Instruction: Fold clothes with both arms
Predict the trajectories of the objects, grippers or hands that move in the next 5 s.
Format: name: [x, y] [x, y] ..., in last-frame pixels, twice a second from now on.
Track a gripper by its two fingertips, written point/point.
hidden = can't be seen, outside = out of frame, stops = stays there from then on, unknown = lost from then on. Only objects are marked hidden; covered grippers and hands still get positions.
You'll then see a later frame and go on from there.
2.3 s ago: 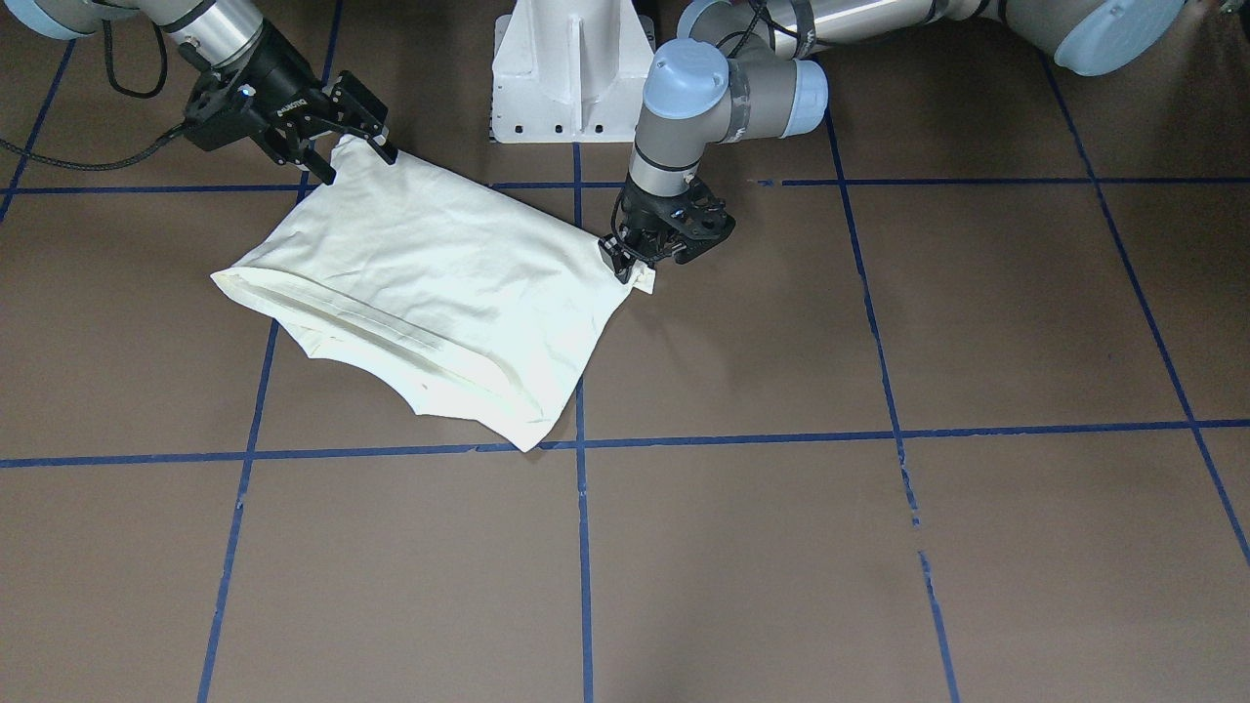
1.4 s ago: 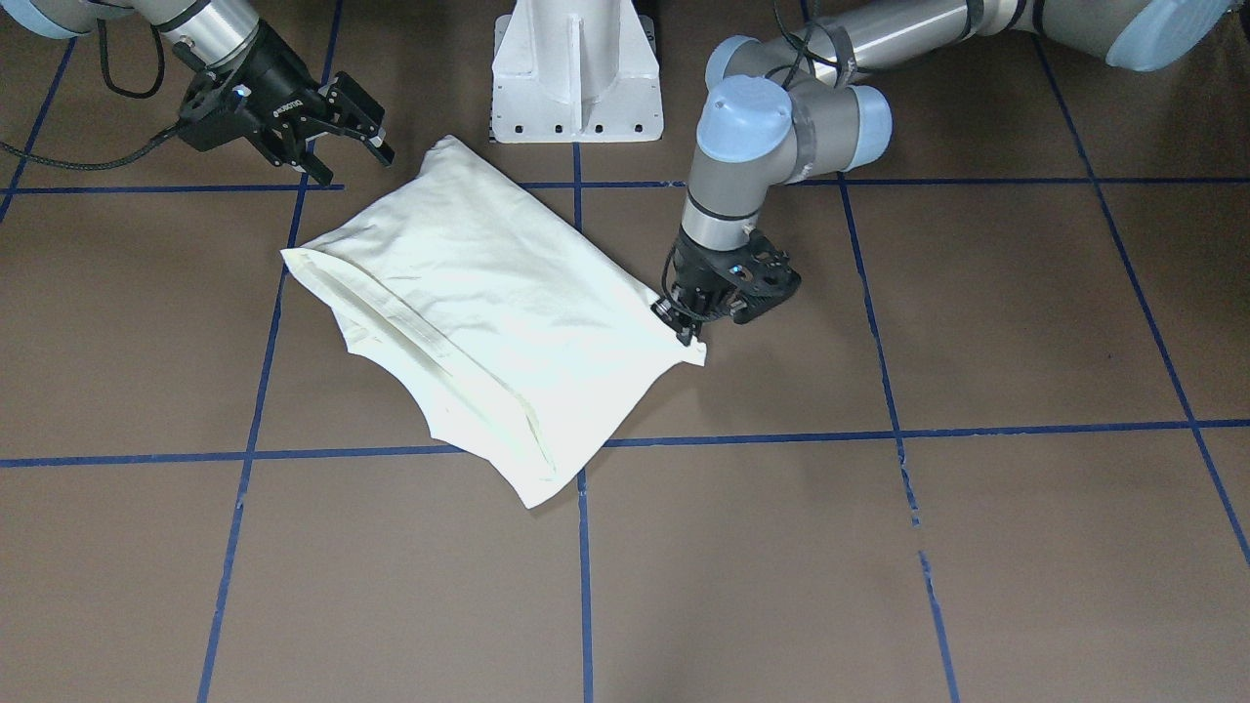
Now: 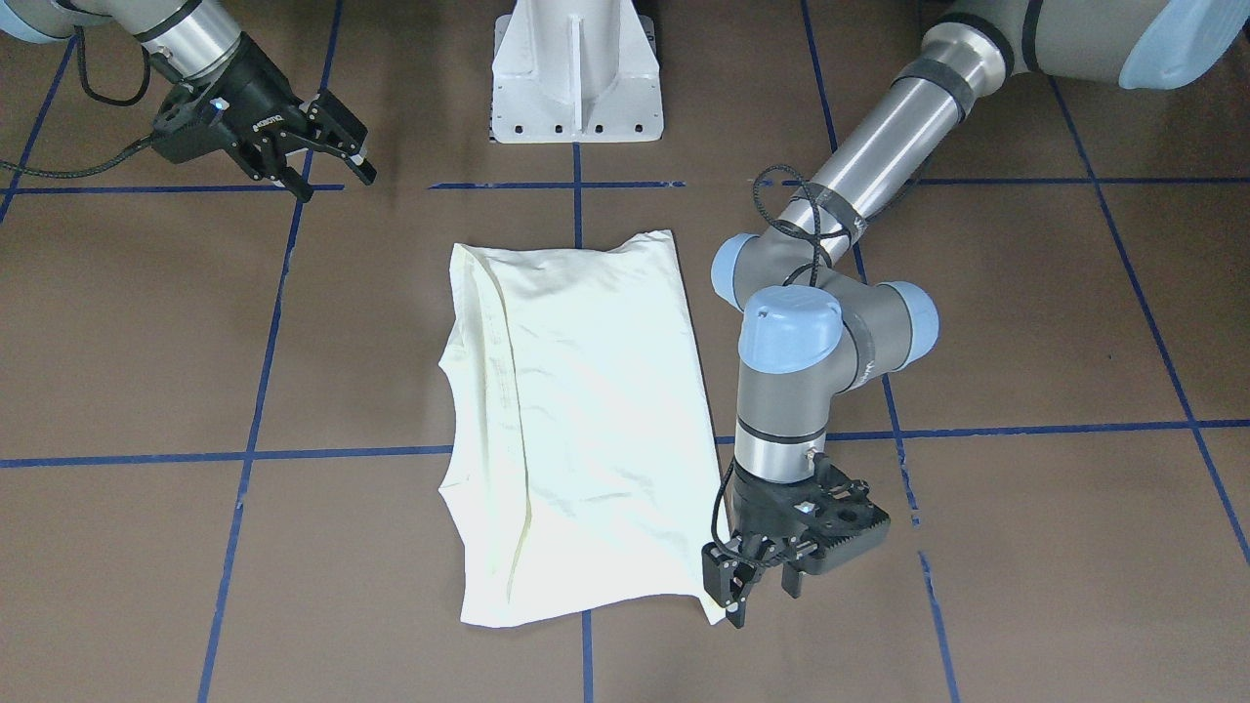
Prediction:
robot's left gripper: [774, 596]/[728, 619] [823, 508]/[749, 533] [767, 296]/[692, 299] [757, 239]/[684, 237] [759, 238]/[687, 237] [758, 237]/[686, 235] [751, 235]/[680, 233] [736, 227]/[664, 225] stops
robot's right gripper: [373, 183]/[315, 199] [389, 214]/[328, 226] [477, 250]/[406, 259] [532, 276]/[466, 285] [519, 281]/[454, 289] [503, 287]/[438, 296] [475, 301]/[409, 309] [422, 329]/[350, 338] [471, 374]/[397, 386] [509, 420]/[436, 433] [488, 438]/[415, 449]

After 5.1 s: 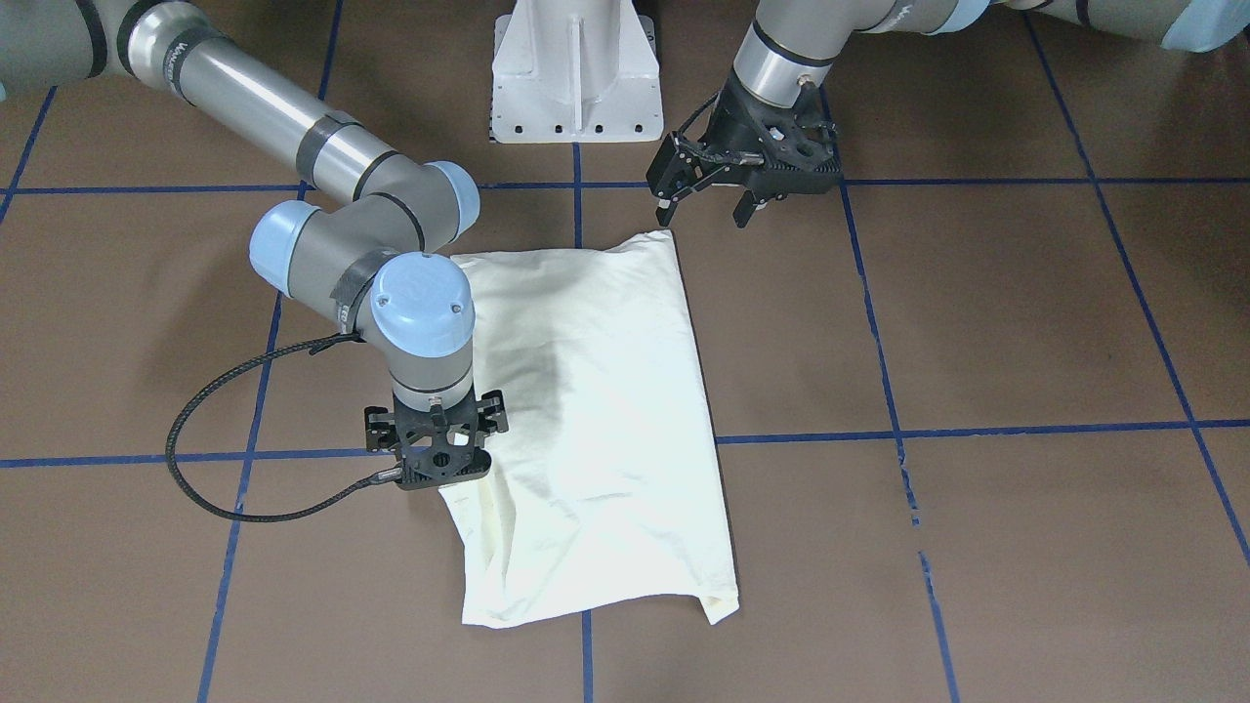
robot's left gripper: [733, 227]/[662, 225] [727, 220]/[655, 217] [679, 187]/[615, 188] [643, 178]/[588, 190] [659, 215]/[610, 232] [668, 232]/[623, 250] [675, 241]/[631, 260] [670, 248]/[637, 262] [654, 252]/[647, 255] [645, 241]/[641, 242] [643, 240]/[639, 241]
robot's right gripper: [482, 441]/[408, 452] [430, 482]/[350, 495] [473, 442]/[394, 460] [475, 382]/[397, 397] [482, 369]/[405, 381] [484, 368]/[408, 379] [488, 366]/[411, 378] [489, 365]/[413, 377] [490, 364]/[414, 376] [502, 337]/[431, 337] [497, 287]/[441, 269]

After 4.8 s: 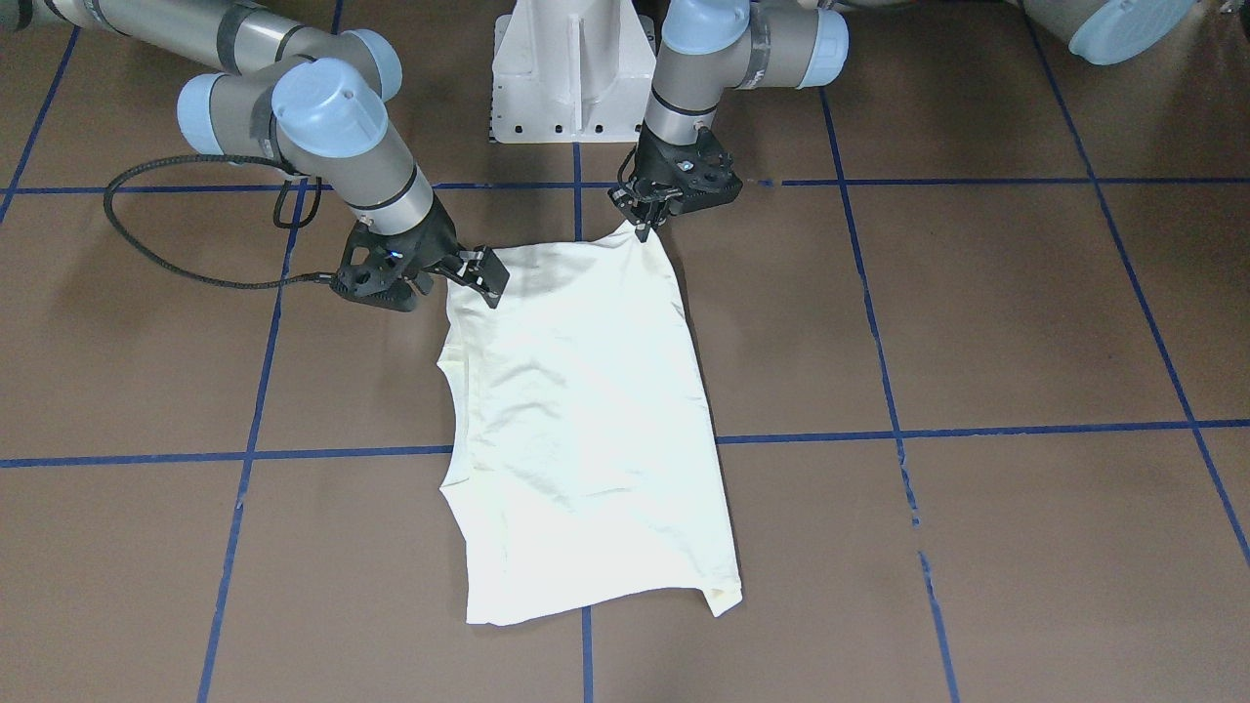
white shirt: [582, 430] [582, 430] [582, 430] [582, 430] [582, 430] [581, 429] [579, 427] [576, 409] [572, 361] [573, 319] [579, 345]
robot's left gripper: [643, 240]/[640, 241] [643, 241]/[640, 242] [643, 242]/[639, 243] [642, 241]/[639, 242] [641, 241]/[638, 242] [641, 241]/[637, 242] [641, 241]/[637, 242] [638, 234]/[634, 235] [625, 177]/[621, 177] [628, 130]/[624, 130] [637, 170]/[633, 170]
robot's right gripper: [496, 304]/[433, 293] [506, 273]/[451, 251] [509, 273]/[455, 249] [511, 283]/[458, 257] [508, 282]/[457, 257] [505, 283]/[462, 262] [487, 278]/[485, 276] [491, 268]/[489, 267] [488, 206]/[486, 206] [500, 171]/[497, 171] [493, 239]/[491, 239]

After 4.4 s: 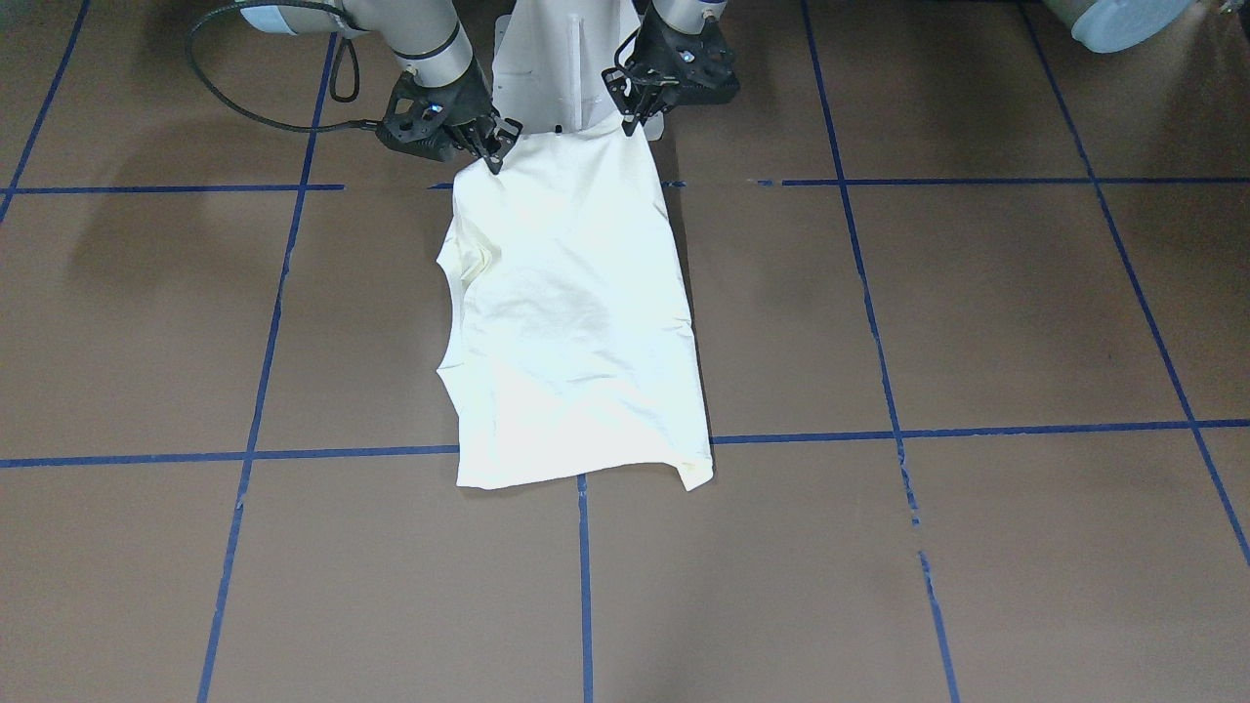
white shirt: [572, 312] [577, 339] [582, 365] [587, 388] [591, 400] [596, 411] [600, 420] [600, 420] [600, 420] [598, 414] [596, 406]
robot's left gripper: [629, 137]/[626, 137] [631, 147]/[627, 147] [648, 268]/[644, 268] [666, 368]/[662, 369] [682, 427]/[679, 428] [709, 446]/[696, 450] [754, 448]/[688, 460] [712, 411]/[654, 414] [695, 392]/[639, 396] [711, 384]/[657, 389] [706, 367]/[653, 371]
robot's right gripper: [497, 172]/[495, 171] [494, 215]/[492, 214] [509, 315]/[507, 314] [516, 415]/[514, 413] [518, 446]/[492, 429] [498, 471]/[458, 445] [479, 485]/[416, 451] [465, 486]/[396, 458] stops

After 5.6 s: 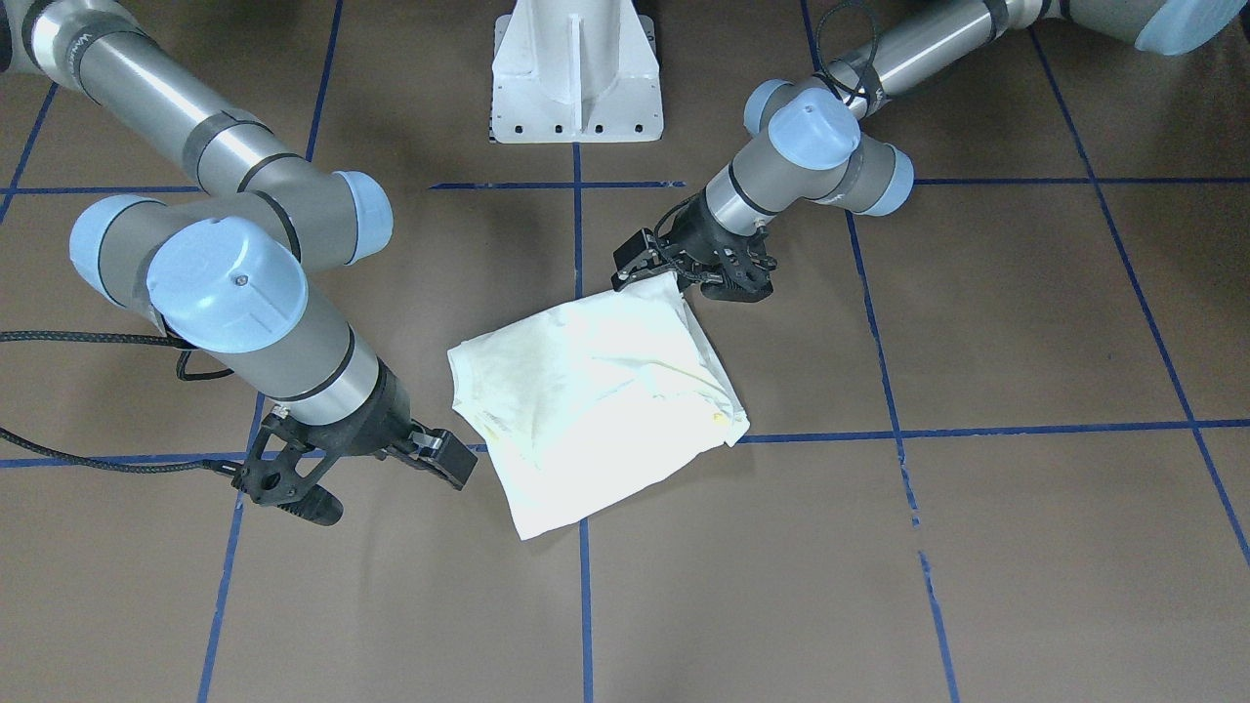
robot's left gripper: [668, 295]/[615, 291] [655, 284]/[605, 279] [672, 275]/[622, 269] [676, 245]/[625, 237] [639, 261]/[635, 260] [634, 284]/[634, 284] [636, 291]/[636, 291] [634, 282]/[634, 282] [638, 284]/[637, 284] [660, 288]/[630, 287] [765, 305]/[705, 299]

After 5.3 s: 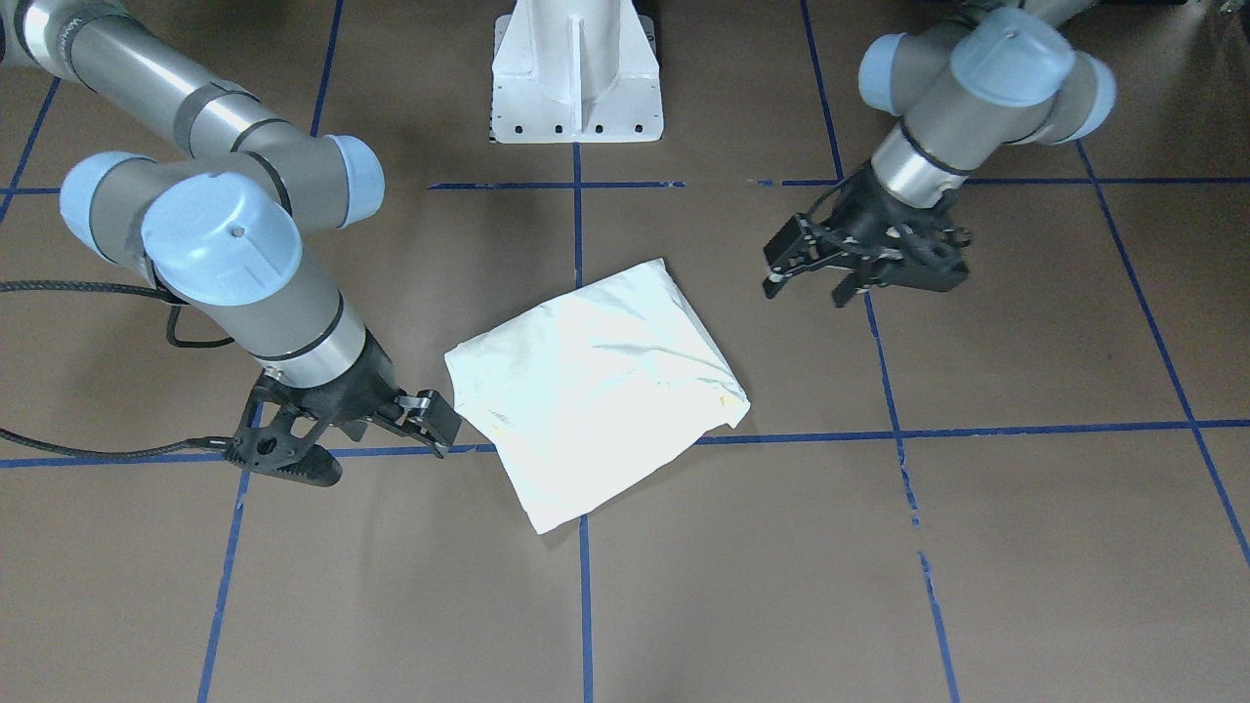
robot's left gripper: [910, 310]/[840, 299] outside/[1153, 285] outside outside outside outside outside outside stops
robot's right gripper: [392, 438]/[309, 429] [63, 401]/outside outside outside outside outside outside outside outside outside outside

